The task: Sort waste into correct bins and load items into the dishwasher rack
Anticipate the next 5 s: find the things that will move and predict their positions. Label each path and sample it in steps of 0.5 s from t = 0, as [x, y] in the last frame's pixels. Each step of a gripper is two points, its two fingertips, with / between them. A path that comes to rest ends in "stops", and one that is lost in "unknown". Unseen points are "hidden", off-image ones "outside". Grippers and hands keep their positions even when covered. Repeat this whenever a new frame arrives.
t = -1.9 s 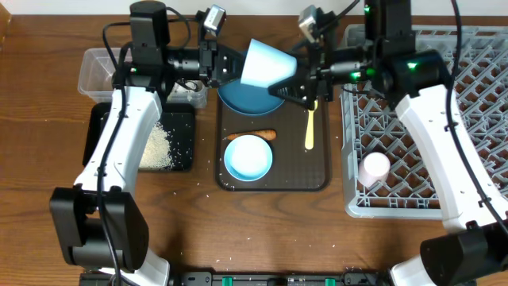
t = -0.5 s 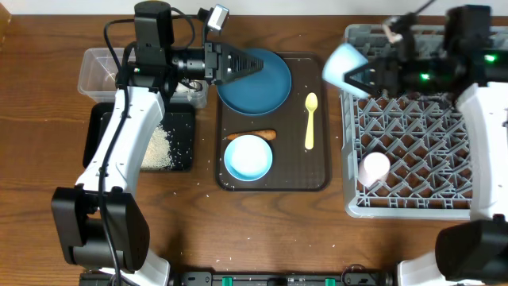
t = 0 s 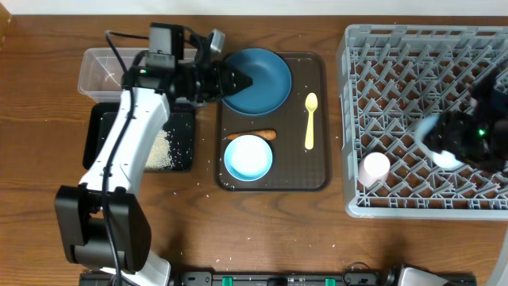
light blue cup: [439, 141] [450, 152] [440, 157] [430, 160] [426, 161] [421, 162] [418, 163] [418, 163] hidden hidden [418, 163]
small light blue bowl: [248, 157] [248, 157] [248, 157] [248, 157] [248, 157] [248, 157] [248, 157] [248, 157] [249, 157] [253, 153] [257, 150]
robot's left gripper: [242, 86]/[250, 83] [234, 95]/[246, 95] [229, 96]/[242, 96] [229, 98]/[241, 98] [229, 98]/[241, 98] [226, 101]/[242, 101] [209, 100]/[231, 102] [204, 114]/[226, 116] [171, 111]/[193, 109] [159, 111]/[182, 107] [159, 111]/[182, 107]
robot's right gripper: [428, 142]/[461, 155] [435, 146]/[466, 160] [426, 152]/[455, 166] [418, 154]/[445, 167] [407, 154]/[445, 172] [417, 113]/[456, 132] [343, 83]/[377, 86] [297, 92]/[328, 91] [265, 133]/[282, 132] [264, 152]/[271, 151] [279, 151]/[279, 151]

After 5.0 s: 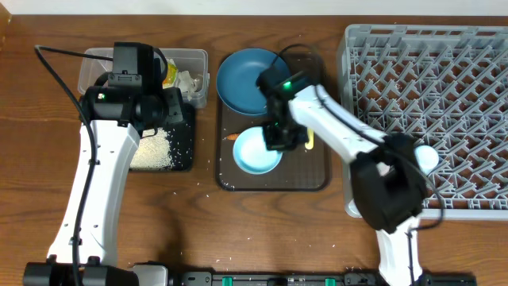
small light blue bowl: [257, 150] [352, 70] [415, 27] [411, 42] [396, 60] [391, 65] stops
dark blue plate: [254, 81] [254, 81] [254, 81] [254, 81] [254, 81] [254, 81] [254, 81] [254, 81] [253, 84] [250, 91] [280, 68]
robot's left gripper: [159, 111]/[182, 107] [159, 109]/[182, 105] [159, 107]/[181, 102] [159, 107]/[181, 102] [159, 107]/[181, 102] [159, 107]/[181, 102] [168, 107]/[193, 104] [170, 112]/[196, 110] [176, 117]/[202, 116] stops
robot's right gripper: [279, 151]/[279, 151] [406, 75]/[406, 75] [441, 25]/[441, 25] [424, 39]/[424, 39] [392, 59]/[404, 52] [368, 59]/[394, 44] [339, 50]/[385, 39] [277, 99]/[304, 94] [276, 92]/[298, 97] [287, 98]/[287, 98] [316, 74]/[316, 74]

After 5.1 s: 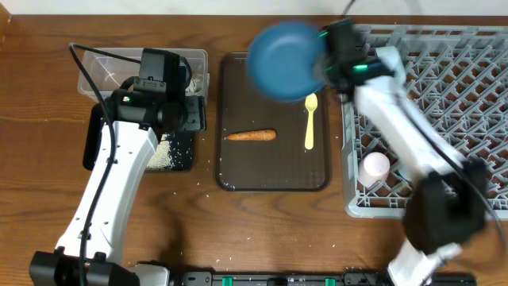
dark blue plate: [287, 61] [498, 24] hidden [496, 65] hidden [479, 76] stops
robot's left gripper: [176, 115]/[203, 114] [176, 111]/[204, 110] [176, 108]/[204, 107] [177, 106]/[204, 106] [177, 106]/[204, 105] [177, 105]/[204, 104] [177, 104]/[204, 103] [177, 104]/[204, 103] [176, 105]/[205, 104] [180, 106]/[208, 105] [228, 122]/[249, 121]
robot's right gripper: [341, 59]/[341, 59] outside outside outside outside outside [470, 44]/[486, 31] [460, 45]/[506, 24] [381, 43]/[425, 30] [297, 76]/[324, 73] [327, 60]/[357, 65]

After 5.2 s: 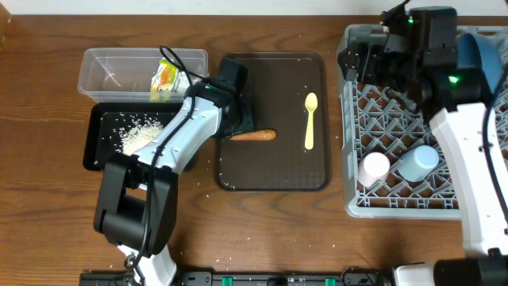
orange carrot: [252, 136] [255, 137] [258, 139] [260, 137] [260, 130] [262, 132] [262, 133] [214, 120] [175, 128] [163, 134] [165, 137]
robot's left gripper: [232, 128]/[253, 124] [241, 133]/[261, 125] [247, 139]/[267, 129] [248, 136]/[268, 138] [239, 117]/[256, 132] [260, 126]/[272, 144] [264, 132]/[267, 137] [210, 108]/[217, 109] [153, 132]/[159, 129] [158, 141]/[165, 132] [161, 127]/[172, 119]
robot's right gripper: [339, 58]/[372, 63] [342, 64]/[375, 69] [343, 66]/[376, 72] [343, 67]/[376, 73] [343, 67]/[376, 73] [343, 70]/[376, 76] [343, 71]/[377, 77] [343, 71]/[377, 77] [342, 71]/[377, 77] [342, 71]/[377, 77] [334, 70]/[369, 74]

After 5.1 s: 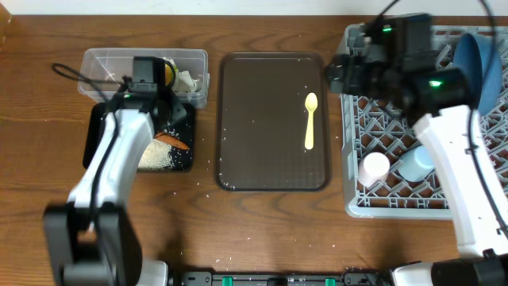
yellow plastic spoon: [310, 120] [310, 120] [310, 120] [309, 120] [307, 114] [327, 104] [370, 95] [362, 102] [356, 108] stops
robot's left gripper: [161, 116]/[176, 108] [152, 106]/[181, 96] [149, 107]/[184, 95] stops
robot's right gripper: [323, 72]/[357, 76] [301, 95]/[322, 100] [302, 111]/[317, 114] [308, 117]/[310, 118] [305, 117]/[306, 117] [318, 87]/[318, 87] [373, 91]/[373, 91] [359, 88]/[374, 87] [365, 81]/[412, 79] [416, 111]/[482, 110] [430, 118]/[491, 128]

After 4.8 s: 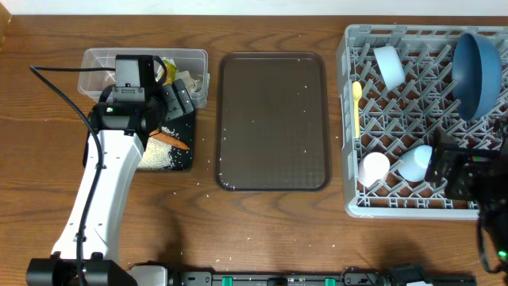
robot's left gripper: [149, 108]/[185, 95] [149, 108]/[185, 95] [149, 108]/[185, 95] [149, 108]/[185, 95] [149, 108]/[185, 95] [149, 124]/[185, 111] [147, 144]/[183, 134] [145, 152]/[186, 154] [144, 159]/[185, 160] stops
robot's right gripper: [436, 128]/[505, 133] [401, 134]/[451, 142] [380, 160]/[423, 164] stops

